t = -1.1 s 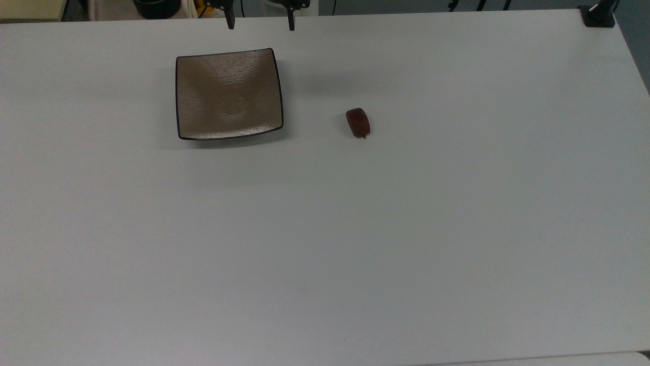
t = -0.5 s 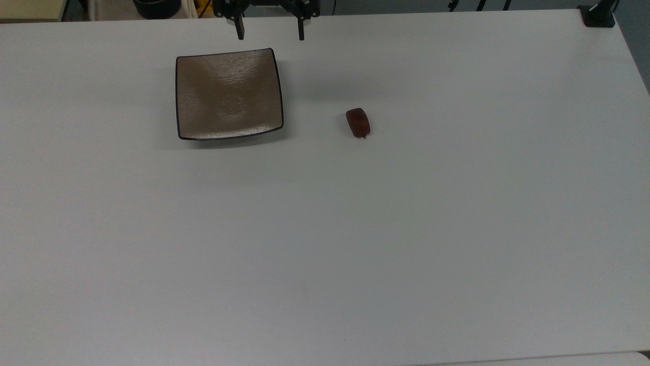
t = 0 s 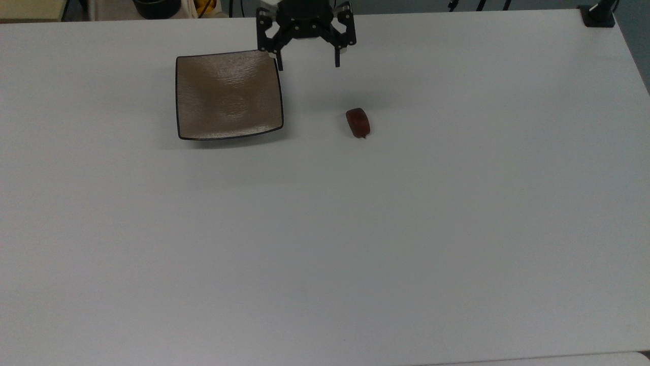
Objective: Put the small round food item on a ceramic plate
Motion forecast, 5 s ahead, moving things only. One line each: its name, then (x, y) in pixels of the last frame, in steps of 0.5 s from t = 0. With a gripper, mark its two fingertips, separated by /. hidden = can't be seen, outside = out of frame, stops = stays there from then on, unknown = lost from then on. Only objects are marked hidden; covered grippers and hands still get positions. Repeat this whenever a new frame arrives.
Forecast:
small reddish-brown sausage: (357, 123) (357, 123) (358, 123) (358, 123) (357, 124) (321, 100) (265, 99) (246, 101) (242, 104) stops
gripper: (281, 66)/(333, 66) (321, 91)/(369, 86) (338, 114)/(380, 106) (343, 123)/(370, 118) (352, 124)/(359, 124) (318, 97)/(324, 97) (259, 92)/(265, 92) (239, 91)/(248, 90) (229, 97)/(256, 93) (217, 98)/(260, 93) (222, 70)/(272, 72)

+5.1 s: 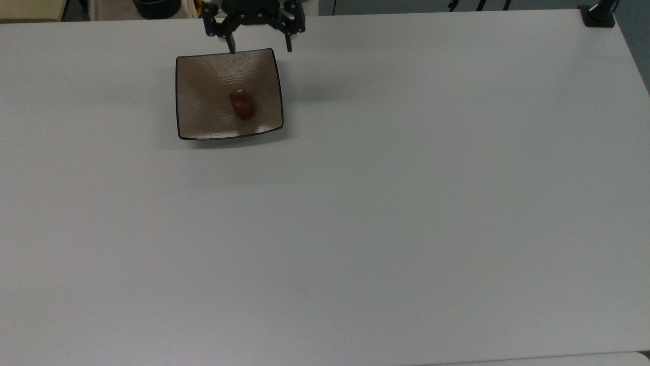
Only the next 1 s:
gripper: (233, 51)/(285, 52) (264, 34)/(317, 34) (261, 40)/(314, 41)

